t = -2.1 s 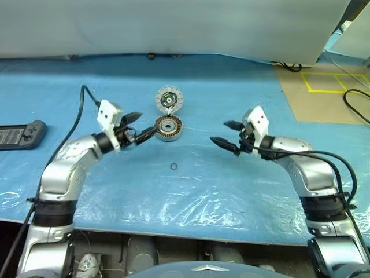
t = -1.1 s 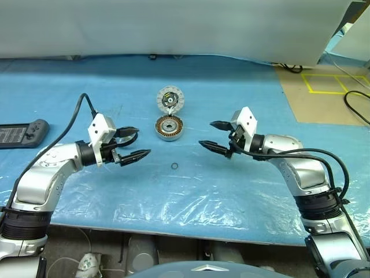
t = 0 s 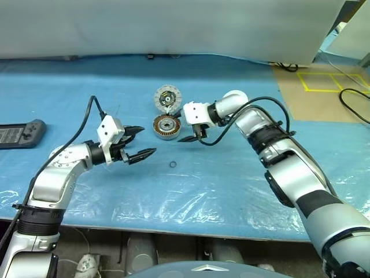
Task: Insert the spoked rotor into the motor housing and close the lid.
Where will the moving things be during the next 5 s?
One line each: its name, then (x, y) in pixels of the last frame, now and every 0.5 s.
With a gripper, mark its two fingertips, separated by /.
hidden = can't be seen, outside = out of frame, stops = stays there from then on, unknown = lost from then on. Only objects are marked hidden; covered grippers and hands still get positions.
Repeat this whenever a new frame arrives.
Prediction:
motor housing with copper coils: (168, 127) (165, 126) (165, 126) (165, 126) (161, 127) (154, 137) (162, 150) (156, 162) (153, 165) (150, 168) (152, 169)
round grey lid with circuit board: (168, 100) (166, 98) (166, 98) (166, 98) (160, 98) (152, 111) (159, 123) (151, 134) (147, 135) stops
black handheld controller: (17, 136) (14, 136) (5, 142) hidden hidden hidden hidden hidden hidden hidden hidden
left gripper: (145, 128)/(157, 149) (144, 132)/(157, 153) (146, 133)/(159, 153) (147, 133)/(160, 153) (146, 134)/(158, 154) (138, 136)/(149, 156) (135, 137)/(147, 157) (137, 137)/(149, 158) (139, 138)/(151, 159) (141, 139)/(153, 161) (143, 141)/(154, 164)
right gripper: (173, 116)/(177, 141) (164, 125)/(166, 148) (164, 127)/(167, 148) (165, 125)/(171, 140) (162, 127)/(168, 139) (154, 138)/(155, 146) (165, 151)/(164, 159) (158, 163)/(158, 171) (155, 164)/(156, 173) (152, 166)/(155, 174) (177, 139)/(179, 148)

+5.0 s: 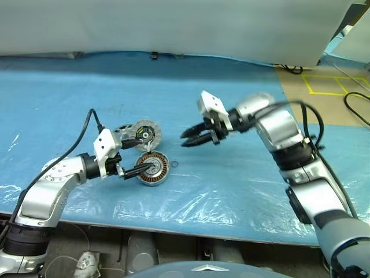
small dark ring washer: (175, 164) (172, 164) (172, 164) (172, 164) (178, 163) (185, 161) (188, 151) (165, 153) (150, 164) (146, 166) (147, 167)
left gripper: (143, 141)/(154, 164) (134, 147)/(146, 171) (138, 148)/(151, 171) (143, 145)/(156, 169) (141, 144)/(153, 167) (141, 143)/(152, 166) (139, 142)/(150, 166) (138, 148)/(148, 173) (134, 157)/(145, 183) stops
right gripper: (180, 137)/(181, 145) (181, 151)/(179, 171) (176, 154)/(172, 173) (174, 152)/(169, 170) (179, 154)/(175, 168) (186, 156)/(183, 165) (189, 147)/(187, 155) (166, 148)/(165, 156) (151, 159)/(151, 167) (147, 161)/(148, 169) (147, 162)/(148, 170)

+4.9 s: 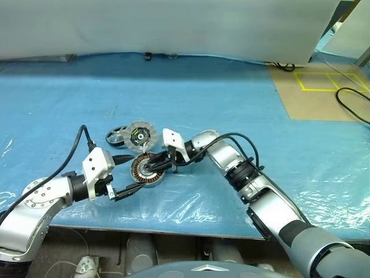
right gripper: (147, 162)/(149, 170) (147, 163)/(148, 171) (147, 162)/(147, 170) (149, 162)/(150, 170) (149, 162)/(150, 170) (148, 162)/(149, 170) (149, 159)/(150, 172) (154, 144)/(154, 157) (144, 160)/(145, 166) (142, 167)/(143, 170) (143, 166)/(144, 169)

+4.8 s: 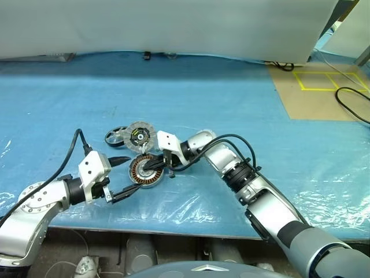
left gripper: (131, 158)/(143, 184) (133, 159)/(145, 184) (135, 157)/(146, 183) (136, 156)/(148, 182) (136, 159)/(148, 184) (137, 161)/(149, 187) (137, 162)/(150, 187) (138, 161)/(150, 186) (138, 159)/(150, 185) (135, 155)/(147, 181) (132, 150)/(145, 175)
right gripper: (143, 166)/(143, 169) (144, 166)/(145, 169) (145, 166)/(145, 169) (146, 162)/(147, 166) (144, 165)/(145, 169) (143, 168)/(144, 172) (142, 170)/(143, 174) (142, 170)/(143, 173) (142, 169)/(143, 173) (146, 162)/(147, 165) (150, 153)/(151, 156)

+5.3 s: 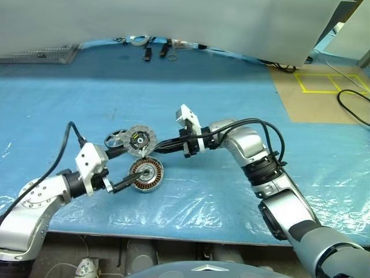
round grey lid with circuit board: (140, 141) (140, 141) (140, 141) (143, 140) (145, 139) stops
silver spoked rotor: (117, 140) (117, 140) (117, 140) (121, 139) (123, 138) stops
left gripper: (129, 148)/(143, 172) (109, 136)/(126, 152) (83, 134)/(105, 143) (92, 114)/(109, 133) (110, 117)/(116, 136) (119, 122)/(122, 140) (121, 126)/(124, 143) (124, 129)/(126, 146) (126, 129)/(128, 145) stops
right gripper: (153, 148)/(153, 151) (175, 130)/(175, 132) (178, 135)/(178, 137) (175, 137)/(175, 140) (180, 142)/(181, 144) (184, 148)/(184, 150) (186, 151)/(186, 153) (188, 155)/(188, 157) stops

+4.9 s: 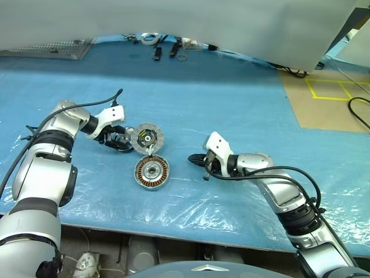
silver spoked rotor: (124, 140) (126, 141) (113, 149) (119, 146) (146, 159) (146, 159) (147, 159) stops
left gripper: (125, 131)/(128, 148) (127, 132)/(128, 143) (113, 141)/(113, 152) (114, 140)/(115, 152) (132, 153)/(135, 166) (136, 144)/(136, 163) (148, 141)/(140, 167) (150, 145)/(135, 169) (151, 145)/(135, 170) (155, 148)/(139, 171) (156, 148)/(141, 170)
right gripper: (188, 157)/(188, 159) (188, 157)/(188, 159) (189, 152)/(190, 155) (187, 151)/(188, 153) (197, 152)/(197, 155) (195, 153)/(196, 156) (193, 159)/(193, 161) (193, 163)/(193, 165) (194, 165)/(194, 168) (195, 167)/(196, 170) (197, 170)/(197, 172)

